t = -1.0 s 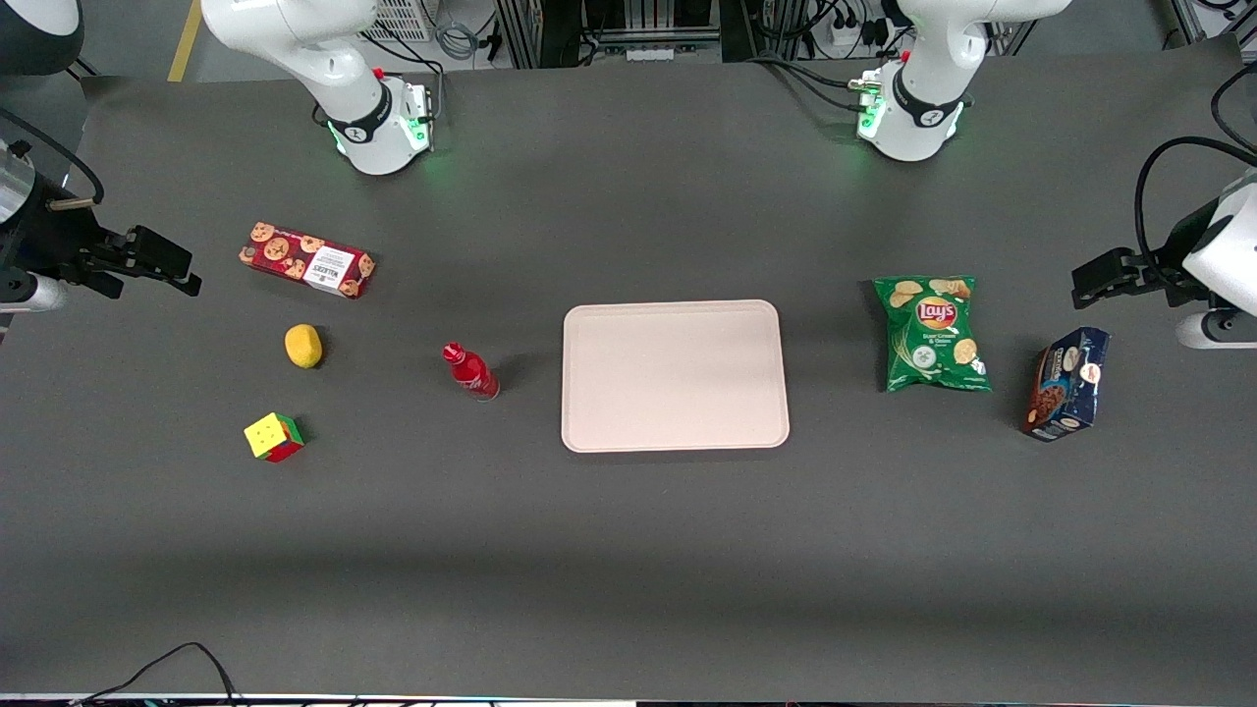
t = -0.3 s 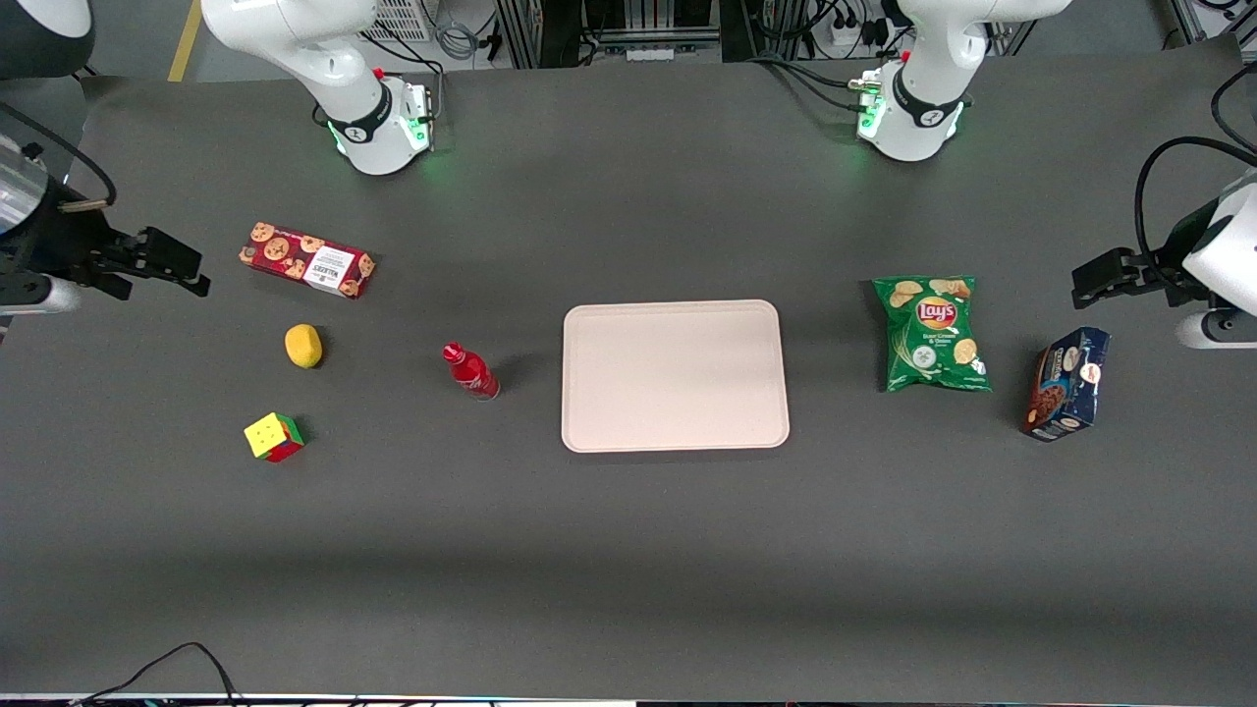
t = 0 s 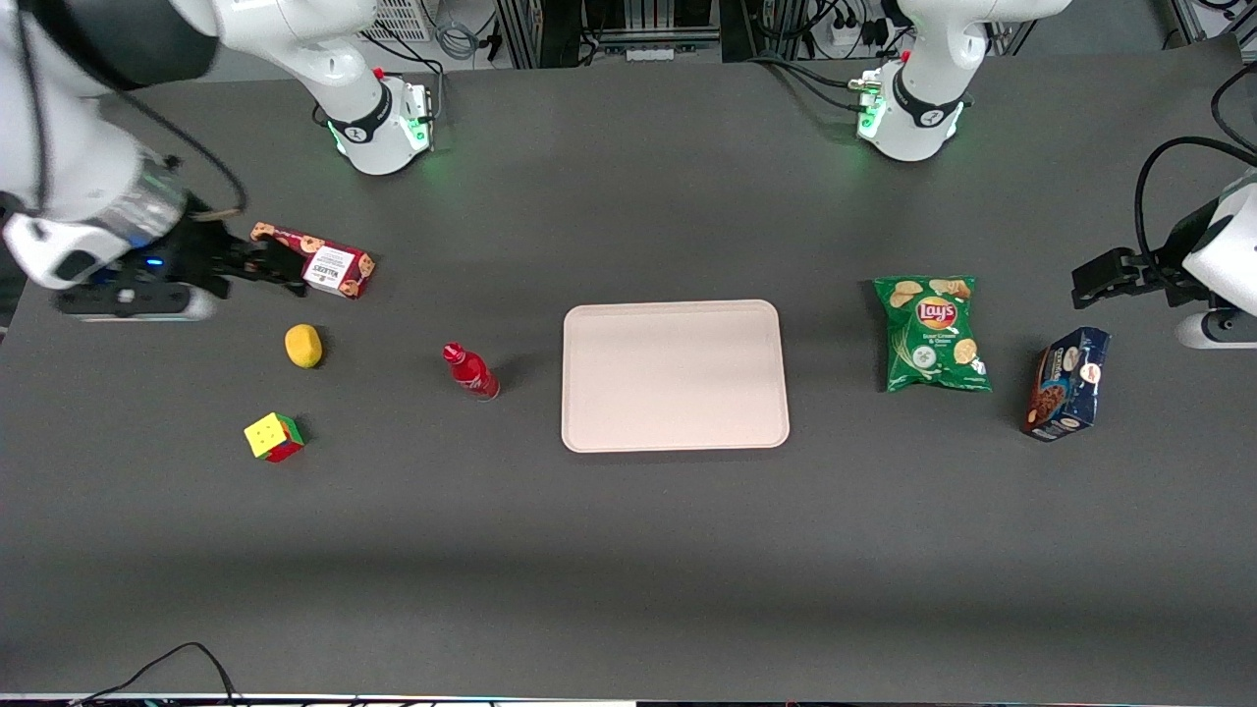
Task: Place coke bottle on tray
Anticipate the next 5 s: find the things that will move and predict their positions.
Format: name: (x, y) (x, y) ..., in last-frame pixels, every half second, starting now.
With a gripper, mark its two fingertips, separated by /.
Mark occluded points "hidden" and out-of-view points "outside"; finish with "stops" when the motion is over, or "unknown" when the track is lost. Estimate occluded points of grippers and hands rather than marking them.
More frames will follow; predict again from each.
red coke bottle: (469, 371) (469, 371) (469, 371) (469, 371) (469, 371) (468, 371) (450, 355) (454, 335) (522, 338) (570, 361) (597, 389)
gripper: (230, 292)/(302, 291) (387, 320)/(454, 319) (430, 356)/(489, 354) (435, 354)/(490, 352) (445, 358)/(481, 356) (453, 358)/(472, 357) (424, 339)/(446, 338) (418, 308)/(442, 307) (496, 302)/(520, 302) (572, 362)/(594, 364) (586, 381)/(606, 384)

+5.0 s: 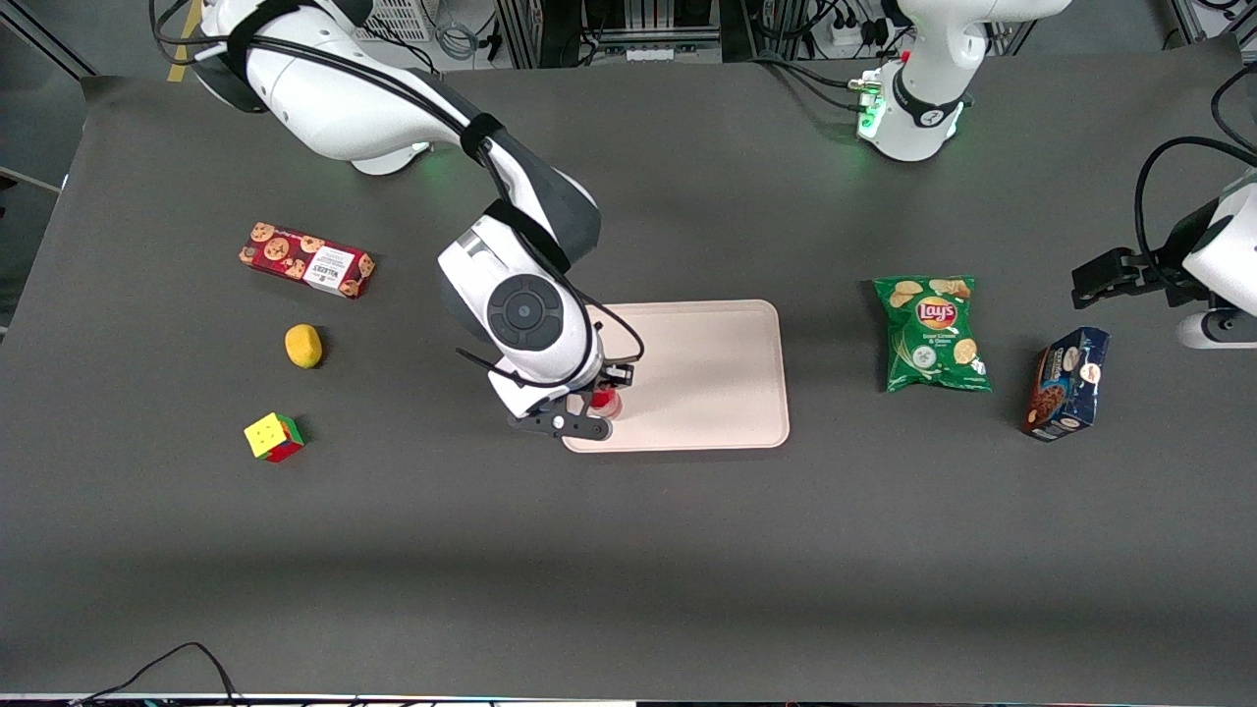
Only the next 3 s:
gripper: (586, 381)/(606, 384) (585, 378)/(605, 381) (582, 378)/(606, 381) (561, 377)/(619, 386) (468, 376)/(534, 379) (274, 313)/(348, 312) (122, 294)/(197, 290)

